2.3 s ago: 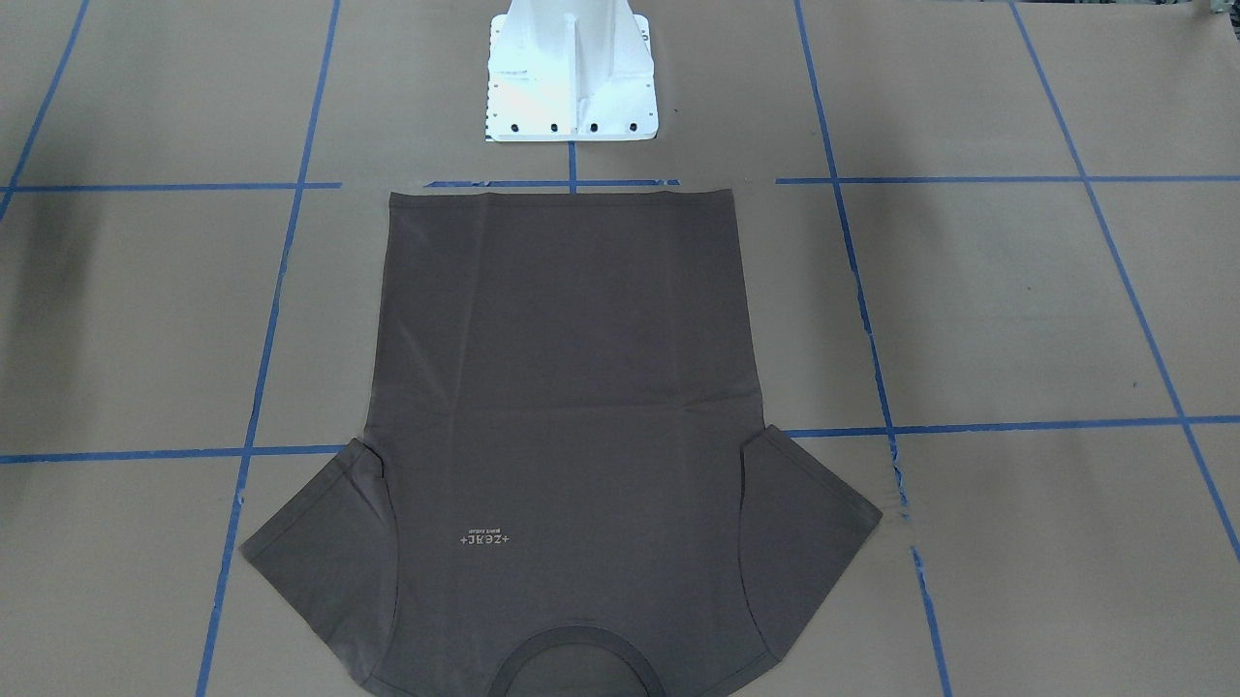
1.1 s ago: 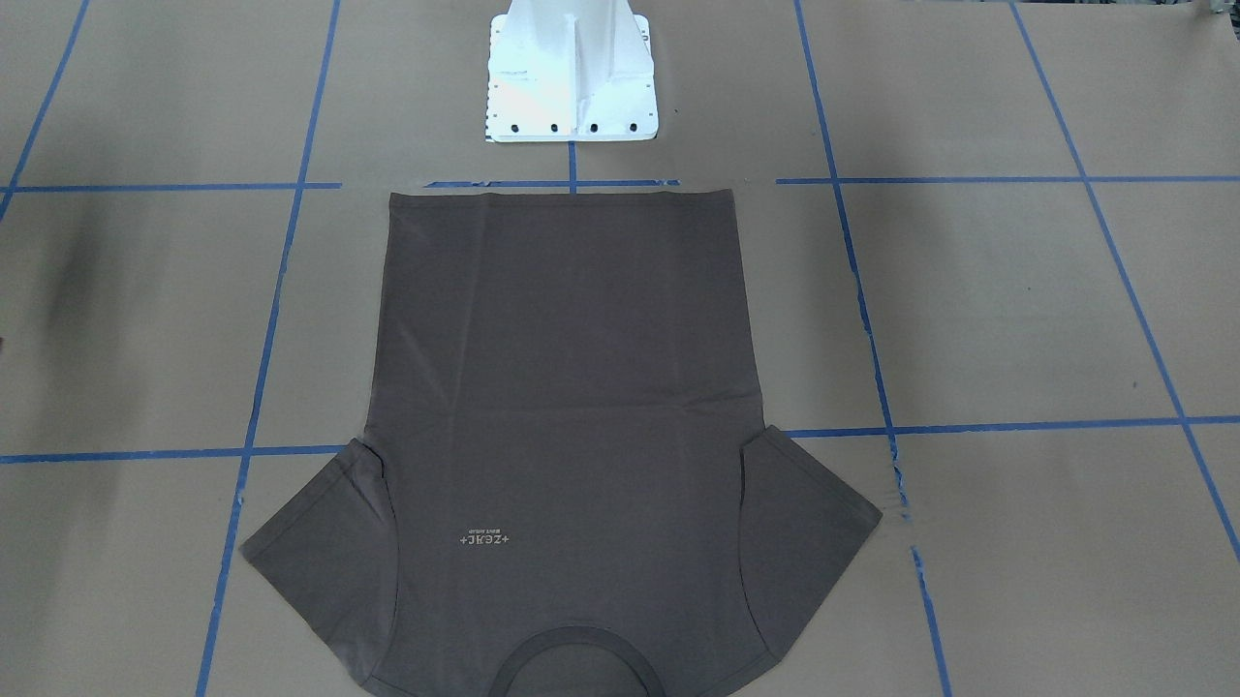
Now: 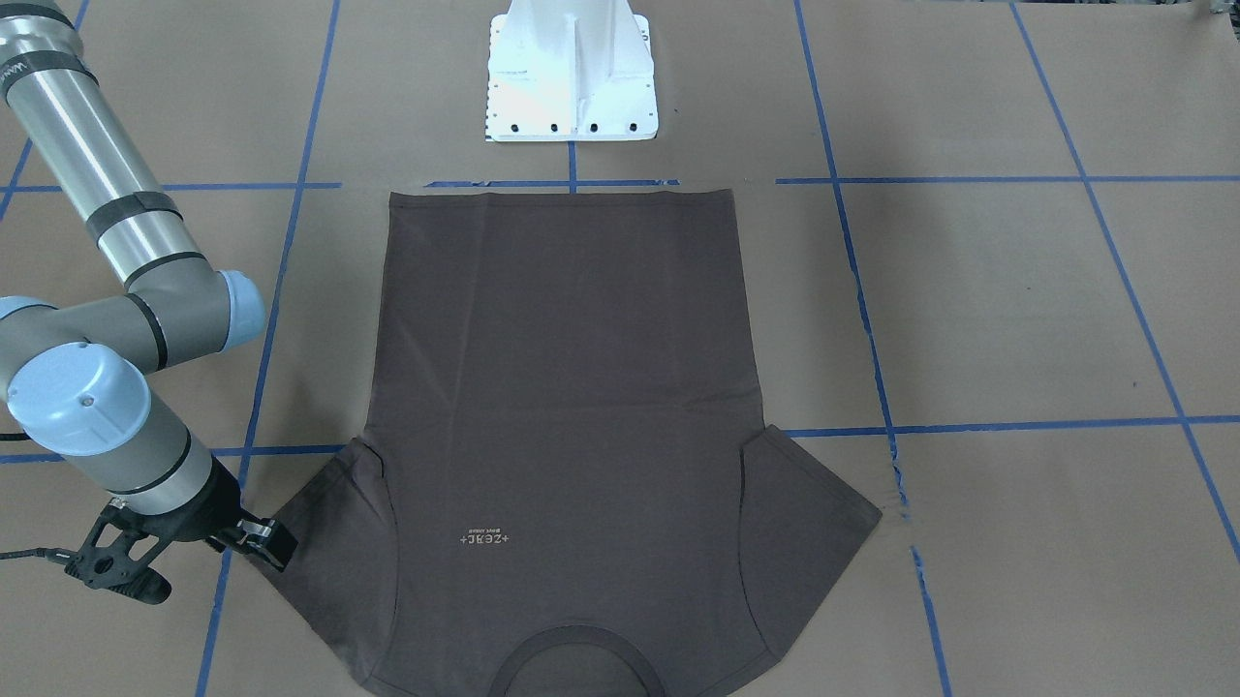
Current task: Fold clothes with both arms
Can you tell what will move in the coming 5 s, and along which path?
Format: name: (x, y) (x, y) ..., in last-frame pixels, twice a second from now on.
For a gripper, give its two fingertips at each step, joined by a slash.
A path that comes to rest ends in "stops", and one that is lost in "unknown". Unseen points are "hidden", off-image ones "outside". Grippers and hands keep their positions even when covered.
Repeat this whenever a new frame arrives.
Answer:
robot's left gripper: outside outside outside outside outside outside outside/(1200, 248) (1084, 327)/(1017, 314) (950, 401)/(886, 409) (924, 477)/(867, 489) (905, 505)/(859, 514)
robot's right gripper: (283, 564)/(228, 547) (278, 568)/(230, 551) (262, 558)/(246, 553) (310, 546)/(309, 545) (397, 539)/(396, 539) (426, 550)/(425, 550) (432, 576)/(399, 564) (405, 504)/(338, 487) (360, 434)/(296, 423) (335, 413)/(273, 402) (333, 411)/(271, 400)

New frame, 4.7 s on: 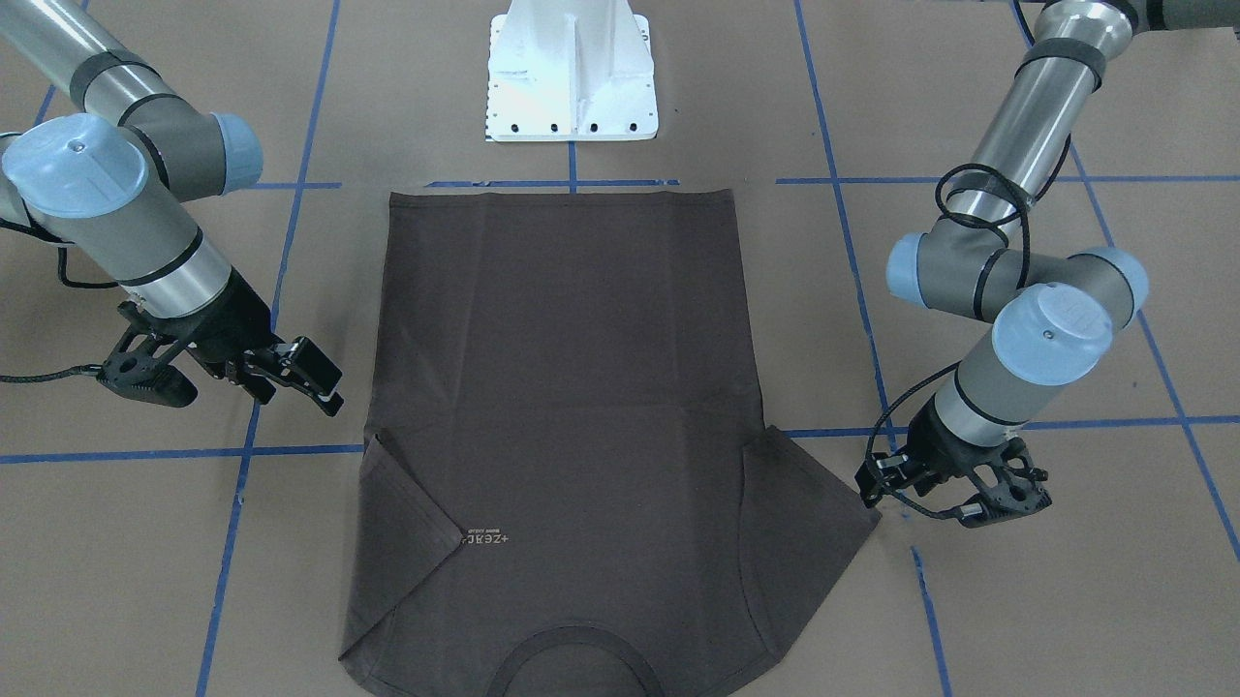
robot's left gripper: (918, 488)/(865, 499) (900, 509)/(855, 517) (888, 512)/(850, 519) (864, 520)/(855, 522) (815, 527)/(813, 528) (731, 512)/(730, 512) (711, 504)/(710, 505) (710, 519)/(709, 519) (709, 511)/(686, 518) (710, 415)/(666, 421) (726, 363)/(683, 364)
robot's right gripper: (335, 411)/(273, 401) (333, 411)/(272, 400) (334, 410)/(272, 400) (333, 411)/(271, 400) (339, 407)/(278, 396) (353, 408)/(290, 399) (358, 409)/(295, 400) (367, 404)/(304, 396) (374, 386)/(312, 379) (404, 277)/(351, 269) (425, 221)/(380, 209)

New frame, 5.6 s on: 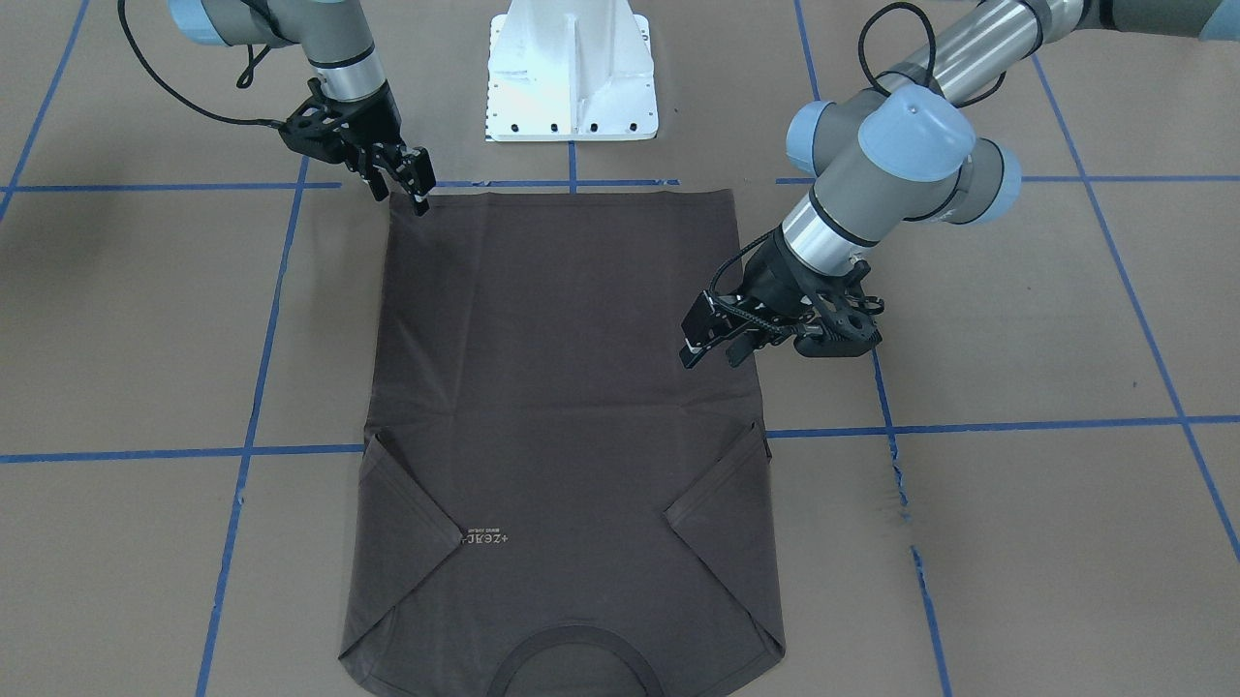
robot's left gripper: (728, 363)/(685, 364) (731, 364)/(688, 365) (733, 364)/(691, 366) (735, 365)/(693, 366) (737, 367)/(695, 369) (737, 367)/(696, 369) (735, 364)/(693, 366) (723, 282)/(686, 286) (734, 192)/(707, 197) (732, 173)/(708, 180) (736, 186)/(712, 192)
robot's right gripper: (423, 215)/(385, 202) (421, 210)/(386, 196) (418, 205)/(390, 193) (415, 204)/(387, 192) (414, 202)/(387, 191) (403, 199)/(396, 197) (400, 197)/(400, 197) (404, 186)/(403, 186) stops

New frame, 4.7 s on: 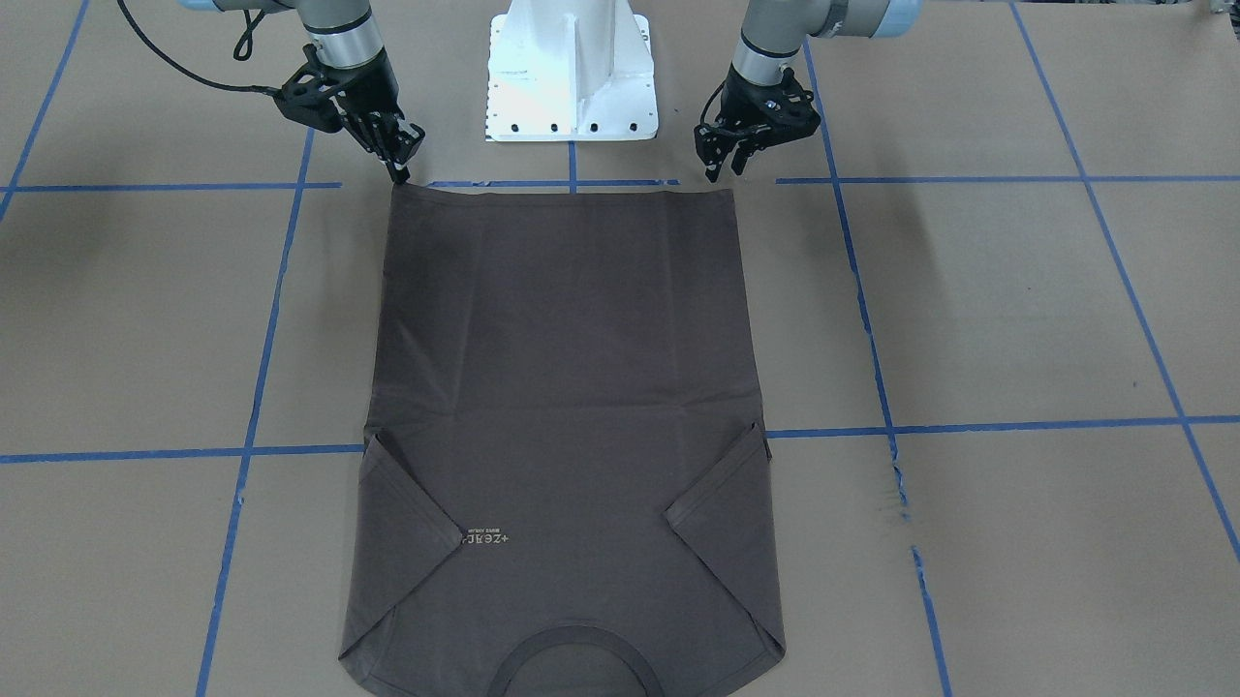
dark brown T-shirt: (566, 463) (566, 463) (566, 463) (563, 453) (552, 417) (542, 381) (536, 383) (536, 420) (535, 456) (535, 466) (535, 468)
robot's left gripper: (732, 175)/(708, 182) (738, 190)/(714, 197) (728, 199)/(717, 202) (714, 200)/(714, 200) (706, 179)/(706, 179) (696, 115)/(696, 115) (693, 133)/(693, 133) (718, 322)/(718, 322) (755, 476)/(754, 476) (750, 537)/(750, 537) (738, 540)/(726, 543)
robot's right gripper: (403, 183)/(403, 183) (401, 184)/(401, 184) (400, 184)/(400, 184) (400, 184)/(399, 184) (398, 175)/(397, 175) (387, 96)/(386, 96) (362, 126)/(362, 126) (341, 310)/(340, 310) (313, 475)/(312, 475) (311, 517)/(310, 516) (325, 506)/(319, 503)

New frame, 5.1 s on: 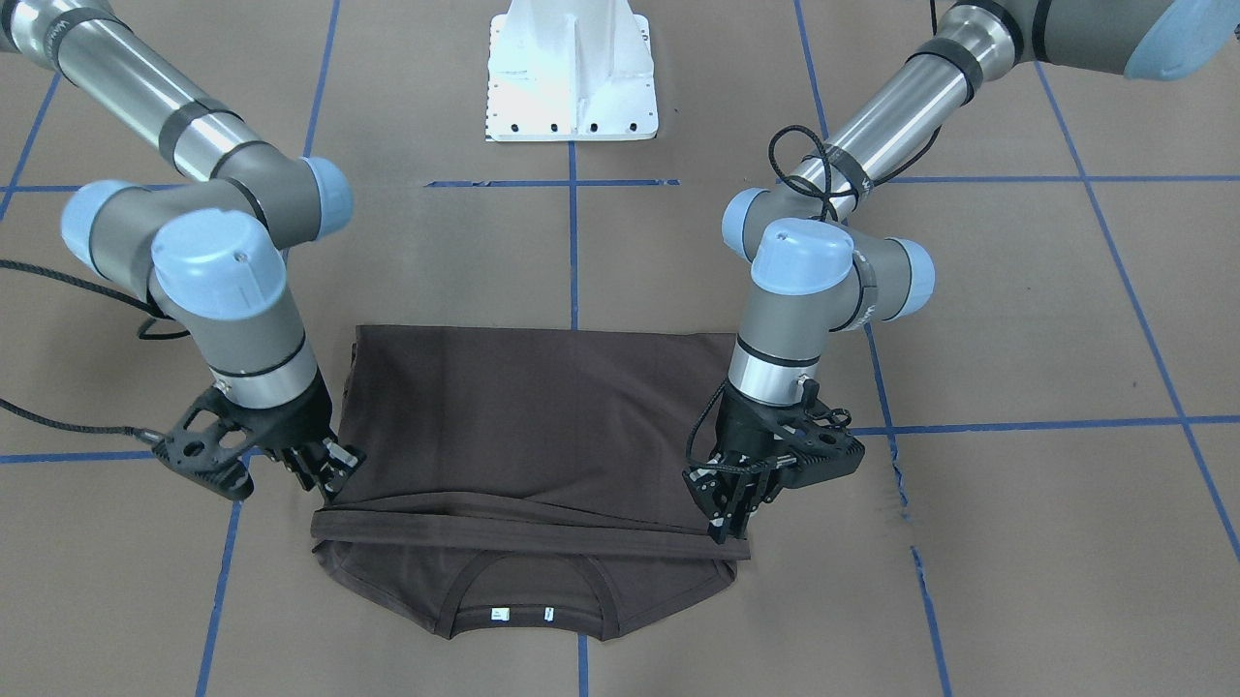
dark brown T-shirt: (535, 469) (535, 469) (535, 469) (535, 469) (533, 464) (518, 437) (504, 409) (490, 377) (471, 316) (457, 269) (457, 269)
robot's left gripper: (734, 536)/(720, 540) (735, 492)/(717, 495) (735, 485)/(716, 488) (736, 484)/(717, 488) (737, 484)/(718, 489) (746, 484)/(726, 489) (750, 484)/(731, 489) (749, 458)/(729, 461) (709, 355)/(689, 354) (691, 283)/(653, 287) (678, 274)/(645, 280)
robot's right gripper: (328, 494)/(318, 489) (364, 396)/(333, 378) (393, 369)/(361, 346) (383, 349)/(351, 326) (385, 338)/(353, 316) (373, 328)/(371, 326) (370, 307)/(370, 306) (384, 170)/(383, 170) (428, 55)/(419, 52) (438, 110)/(394, 89) (431, 169)/(386, 143)

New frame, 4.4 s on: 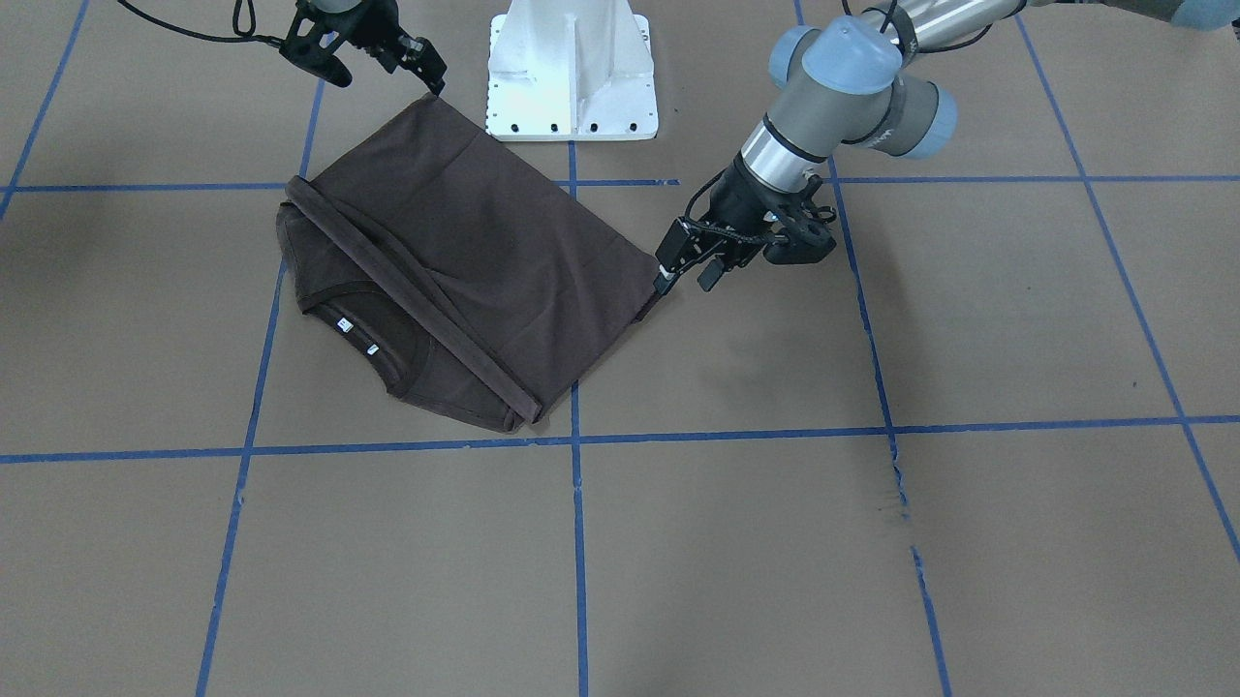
dark brown T-shirt: (457, 269) (457, 269) (473, 283) (497, 306) (521, 328) (544, 364) (565, 409) stops
robot's left gripper: (700, 292)/(660, 295) (679, 275)/(644, 281) (674, 272)/(648, 278) (666, 281)/(665, 281) (701, 366)/(700, 366) (705, 527)/(703, 528) (730, 492)/(693, 497) (768, 394)/(733, 391) (770, 389)/(735, 386) stops
robot's right gripper: (439, 92)/(399, 74) (431, 164)/(386, 139) (430, 173)/(386, 147) (432, 174)/(387, 148) (438, 171)/(393, 147) (430, 186)/(386, 162) (473, 233)/(426, 210) (522, 254)/(464, 244) (519, 237)/(457, 235) (462, 236)/(399, 238) (441, 232)/(375, 237)

